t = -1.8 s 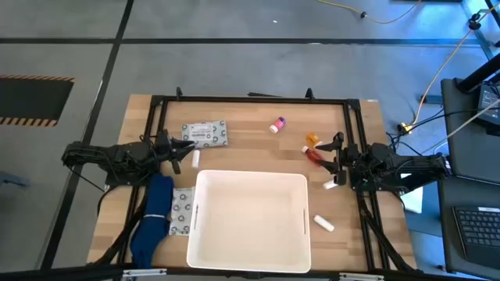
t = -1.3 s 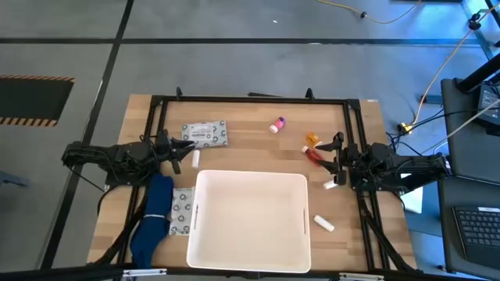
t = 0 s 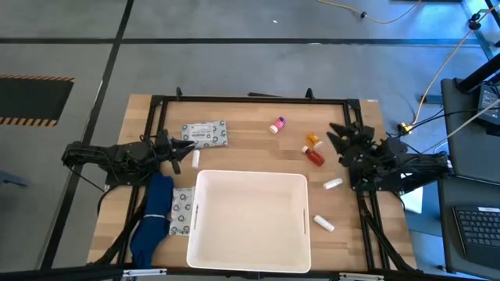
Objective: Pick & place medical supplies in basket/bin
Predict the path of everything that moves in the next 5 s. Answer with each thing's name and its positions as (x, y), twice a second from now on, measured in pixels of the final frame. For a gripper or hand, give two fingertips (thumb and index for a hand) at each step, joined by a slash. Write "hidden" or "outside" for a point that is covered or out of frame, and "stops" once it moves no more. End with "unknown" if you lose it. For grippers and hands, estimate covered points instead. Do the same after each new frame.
robot's left gripper: (194, 142)/(195, 146) (190, 136)/(193, 139) (186, 130)/(189, 133) (184, 128)/(187, 130) (182, 126)/(185, 128) (181, 126)/(185, 128) (181, 126)/(185, 128) (179, 124)/(183, 126) (176, 122)/(180, 124) stops
robot's right gripper: (327, 131)/(330, 123) (330, 122)/(339, 117) (322, 132)/(332, 128) (317, 132)/(331, 130) (313, 133)/(329, 130) (306, 133)/(321, 128) (304, 147)/(317, 138) (308, 147)/(321, 139) stops

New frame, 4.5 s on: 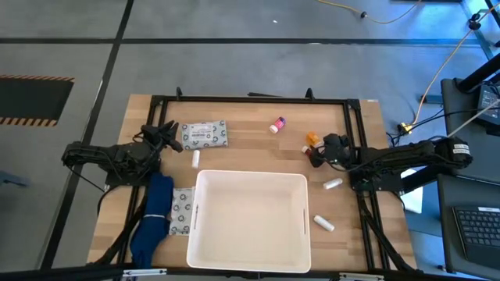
orange pill bottle: (315, 141) (315, 141) (315, 141) (315, 141) (310, 122) (305, 99) (281, 125) (262, 174) (266, 207) hidden hidden
robot's right gripper: (310, 146)/(323, 138) (309, 146)/(322, 139) (311, 145)/(320, 139) (312, 144)/(319, 140) (303, 133)/(311, 128) (302, 107)/(309, 97) (280, 133)/(283, 120) (269, 184)/(270, 170) (279, 218)/(280, 205) (274, 228)/(276, 216) (271, 229)/(275, 219)

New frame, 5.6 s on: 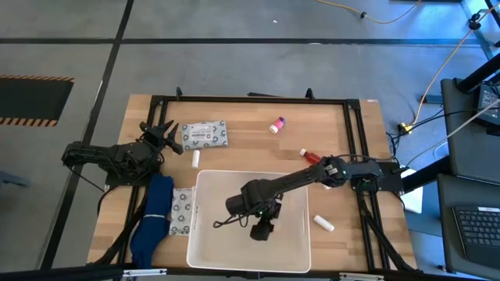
orange pill bottle: hidden (284, 221) (282, 220) (280, 218) (278, 215) (278, 214) (278, 211) stops
robot's right gripper: (273, 232)/(276, 222) (282, 227)/(286, 218) (279, 229)/(283, 219) (276, 227)/(281, 214) (276, 226)/(283, 210) (266, 222)/(273, 206) (260, 211)/(267, 195) (257, 195)/(266, 179) (279, 160)/(289, 141) (300, 107)/(316, 95) (316, 112)/(329, 100)

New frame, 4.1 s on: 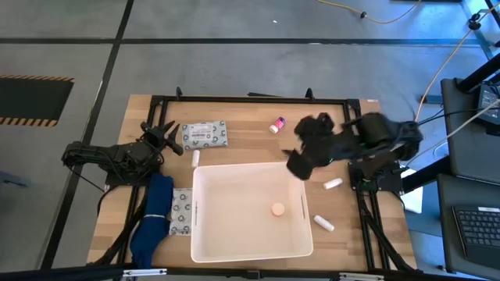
red bottle with white cap: hidden hidden (312, 158) (312, 158) (312, 158) (312, 158) (312, 158) (312, 158) (309, 141) (279, 123) (245, 134)
robot's right gripper: (284, 150)/(295, 133) (303, 105)/(318, 93) (316, 113)/(329, 101) (309, 133)/(318, 121) (305, 150)/(313, 138) (300, 157)/(308, 144) (300, 161)/(305, 151) (302, 158)/(305, 153) (303, 142)/(306, 137) (266, 111)/(270, 106) (227, 148)/(228, 140)

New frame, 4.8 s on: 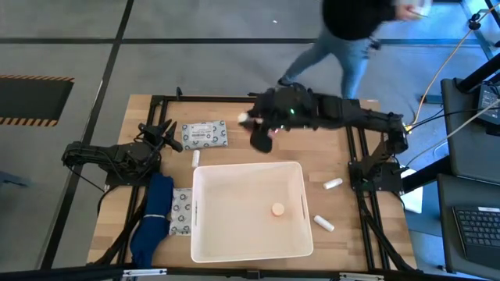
red bottle with white cap: (249, 121) (237, 153) (228, 180) (225, 191) (220, 198) (219, 198) (217, 198) (217, 198) (216, 198) (219, 199) (222, 200)
robot's right gripper: (238, 125)/(240, 118) (220, 173)/(221, 165) (225, 181)/(226, 173) (220, 195)/(221, 187) (211, 205)/(212, 196) (208, 199)/(210, 192) (210, 201)/(212, 194) (208, 198)/(210, 191) (207, 204)/(210, 192) (206, 202)/(208, 188) (214, 184)/(216, 167)

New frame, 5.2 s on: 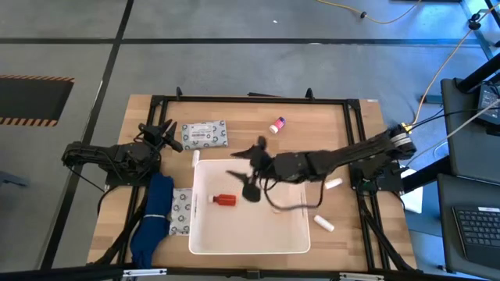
human hand: outside outside outside outside outside (320, 278)/(320, 271) outside outside outside (306, 279)/(304, 272) (307, 279)/(305, 272)
robot's left gripper: (172, 119)/(177, 122) (174, 120)/(178, 122) (180, 125)/(187, 130) (179, 124)/(186, 129) (178, 123)/(185, 127) (175, 121)/(183, 126) (175, 121)/(183, 126) (174, 121)/(182, 125) stops
robot's right gripper: (227, 169)/(231, 153) (271, 121)/(280, 110) (294, 101)/(305, 94) (292, 99)/(294, 88) (286, 115)/(283, 106) (278, 124)/(275, 115) (282, 137)/(279, 127) (278, 142)/(275, 124) (273, 141)/(271, 123) (272, 136)/(272, 118) (274, 138)/(274, 121)

